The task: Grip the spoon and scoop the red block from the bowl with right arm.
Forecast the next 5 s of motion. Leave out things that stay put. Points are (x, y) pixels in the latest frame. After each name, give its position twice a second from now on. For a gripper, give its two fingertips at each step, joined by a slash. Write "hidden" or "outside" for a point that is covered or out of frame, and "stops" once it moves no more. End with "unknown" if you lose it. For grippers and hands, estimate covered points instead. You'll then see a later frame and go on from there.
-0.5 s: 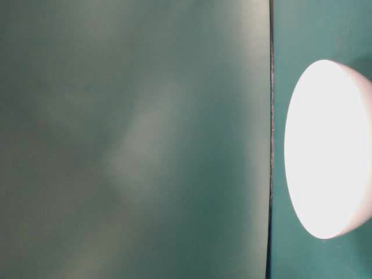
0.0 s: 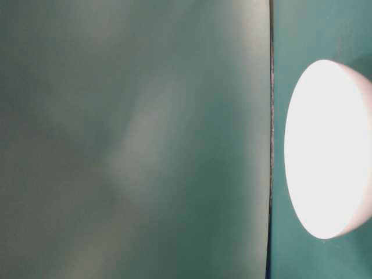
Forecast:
red plastic spoon: hidden hidden hidden hidden hidden hidden hidden (300, 45) (246, 90) (289, 104) (318, 95)
black robot gripper: outside outside outside outside outside outside outside outside (212, 26)/(216, 24) (243, 62)/(243, 63) (272, 63)/(270, 67)

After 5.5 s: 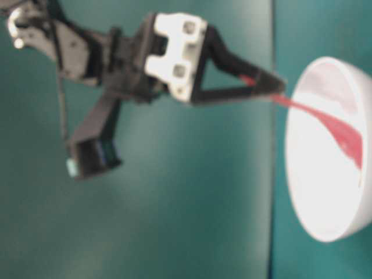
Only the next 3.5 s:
red plastic spoon: (328, 124) (326, 153) (317, 159) (312, 164) (279, 144) (204, 133) (158, 121) (129, 113)
small red block: hidden (347, 209) (345, 206) (334, 212) (289, 190) (203, 168) (158, 156) (130, 149)
black robot gripper: (283, 87)/(281, 91) (282, 113)/(280, 116) (275, 120)/(273, 121) (271, 121)/(269, 123) (247, 95)/(245, 96) (178, 71)/(180, 68) (134, 56)/(138, 53) (106, 47)/(112, 44)

